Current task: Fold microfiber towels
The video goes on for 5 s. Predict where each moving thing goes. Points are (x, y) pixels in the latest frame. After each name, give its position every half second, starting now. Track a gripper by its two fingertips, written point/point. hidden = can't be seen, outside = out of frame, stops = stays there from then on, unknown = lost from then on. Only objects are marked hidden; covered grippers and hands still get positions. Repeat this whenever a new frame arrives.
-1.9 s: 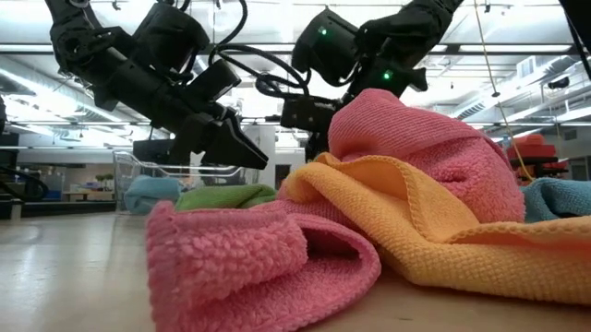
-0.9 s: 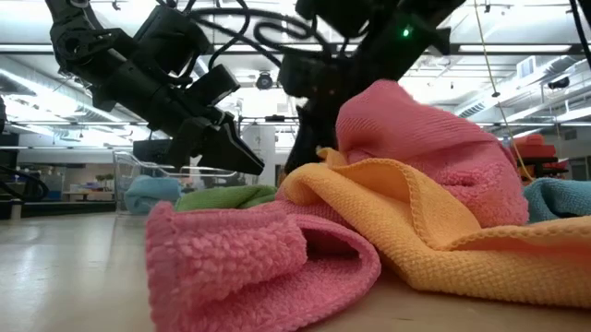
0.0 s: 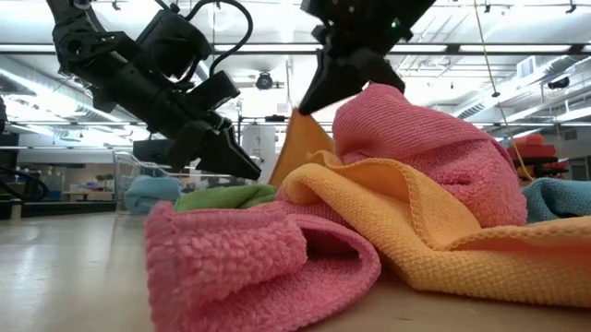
orange microfiber towel: (310, 168) (310, 162) (319, 154) (327, 146) (334, 140) (334, 141) (330, 143) (308, 142) (286, 140) (293, 149) (307, 160)
robot's left gripper: (259, 172)/(258, 176) (266, 167)/(264, 174) (270, 177)/(270, 188) (269, 182)/(267, 192) (268, 180)/(265, 193) (262, 188)/(259, 198) (255, 176)/(255, 177) (245, 116)/(245, 116) (203, 94)/(203, 95) (216, 90)/(216, 91) (272, 110)/(271, 111)
robot's right gripper: (302, 111)/(302, 111) (304, 100)/(304, 100) (309, 69)/(309, 69) (336, 45)/(336, 45) (364, 37)/(364, 37) (365, 38)/(365, 38) (365, 43)/(365, 43) (345, 71)/(345, 71) (327, 75)/(327, 75) (344, 95)/(344, 95) (393, 127)/(393, 127)

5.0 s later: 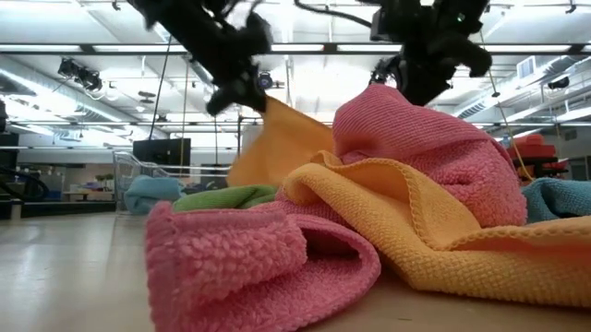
orange microfiber towel: (307, 160) (315, 169) (319, 174) (324, 179) (327, 184) hidden hidden hidden hidden hidden hidden
robot's left gripper: (272, 110)/(271, 111) (291, 126)/(291, 127) (298, 146)/(298, 148) (293, 155)/(294, 157) (291, 165)/(292, 169) (291, 152)/(293, 165) (277, 168)/(272, 179) (263, 184)/(250, 196) (258, 196)/(240, 207) (252, 201)/(240, 207) (249, 191)/(248, 191)
robot's right gripper: (393, 127)/(393, 127) (403, 144)/(403, 144) (407, 157)/(407, 157) (401, 173)/(401, 173) (400, 177)/(399, 177) (407, 178)/(405, 173) (402, 167)/(401, 162) (388, 137)/(387, 134) (378, 123)/(376, 123) (375, 115)/(372, 116) (366, 121)/(365, 121)

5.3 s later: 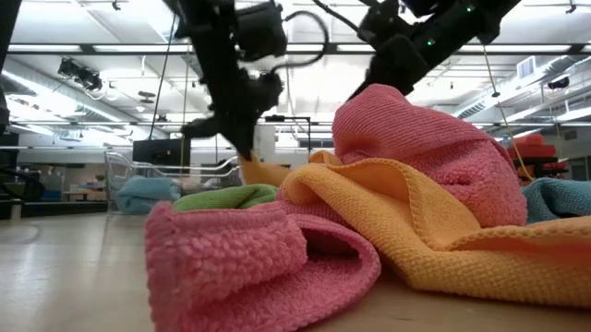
orange microfiber towel: (310, 186) (306, 178) (303, 172) (303, 172) (301, 172) (300, 172) (300, 172) (303, 167) (313, 160) (328, 153) (337, 155)
robot's left gripper: (251, 157)/(250, 158) (259, 128)/(258, 128) (259, 117)/(258, 117) (256, 118)/(256, 118) (254, 119)/(254, 119) (251, 119)/(250, 120) (249, 120)/(248, 120) (246, 121)/(246, 121) (274, 114)/(273, 114) (283, 103)/(283, 104) (291, 110)/(291, 111)
robot's right gripper: (340, 113)/(340, 114) (310, 142)/(313, 138) (295, 125)/(302, 123) (294, 148)/(301, 144) (322, 181)/(325, 177) (349, 201)/(350, 197) (362, 207)/(361, 204) (372, 187)/(372, 187) (401, 145)/(401, 144) (398, 124)/(398, 124) (406, 128)/(406, 127)

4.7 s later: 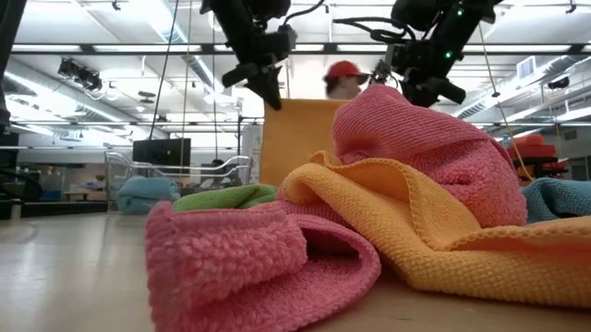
orange microfiber towel: (331, 151) (342, 157) (349, 162) (344, 173) (343, 183) (345, 187) hidden hidden hidden hidden hidden
robot's left gripper: (280, 108)/(280, 108) (293, 119)/(293, 119) (301, 129)/(301, 130) (299, 149)/(299, 149) (292, 172)/(290, 173) (299, 176)/(294, 180) (291, 169)/(284, 175) (289, 180)/(276, 189) (287, 190)/(270, 198) (291, 188)/(273, 197) (286, 184)/(275, 190)
robot's right gripper: (399, 124)/(399, 123) (409, 128)/(408, 127) (407, 122)/(407, 121) (406, 157)/(406, 156) (409, 161)/(408, 161) (438, 183)/(423, 176) (441, 170)/(429, 162) (408, 152)/(402, 145) (398, 143)/(392, 137) (393, 140)/(387, 135) (400, 142)/(393, 136)

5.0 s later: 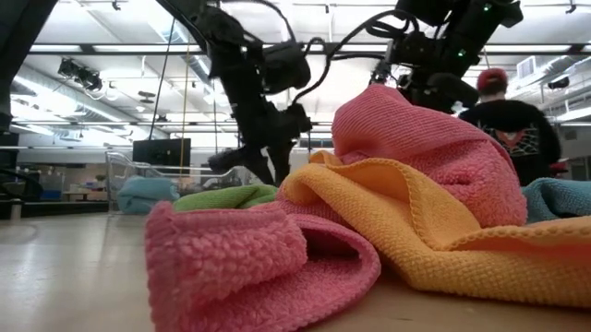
robot's left gripper: (286, 184)/(275, 190) (291, 166)/(287, 169) (291, 166)/(288, 169) (289, 167)/(287, 169) (287, 168)/(285, 171) (276, 173)/(274, 175) (277, 173)/(275, 174) (279, 172)/(278, 173) stops
robot's right gripper: (400, 142)/(393, 136) (415, 173)/(423, 174) (435, 210)/(450, 210) (426, 217)/(441, 218) (430, 223)/(437, 223) (441, 213)/(441, 213) (444, 182)/(445, 182) (429, 183)/(429, 183) (395, 198)/(395, 198) (378, 201)/(379, 201) (367, 199)/(368, 199)

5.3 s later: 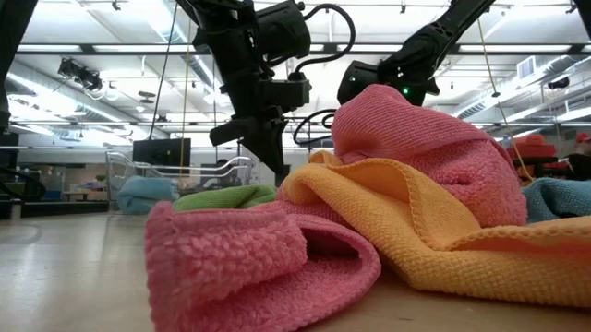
robot's right gripper: (366, 201)/(367, 201) (361, 190)/(368, 190) (362, 157)/(370, 158) (358, 182)/(365, 181) (385, 184)/(384, 176) (396, 197)/(388, 186) (377, 193)/(374, 189) (358, 179)/(358, 179) (340, 192)/(340, 192) (329, 203)/(328, 202) (321, 198)/(317, 192)

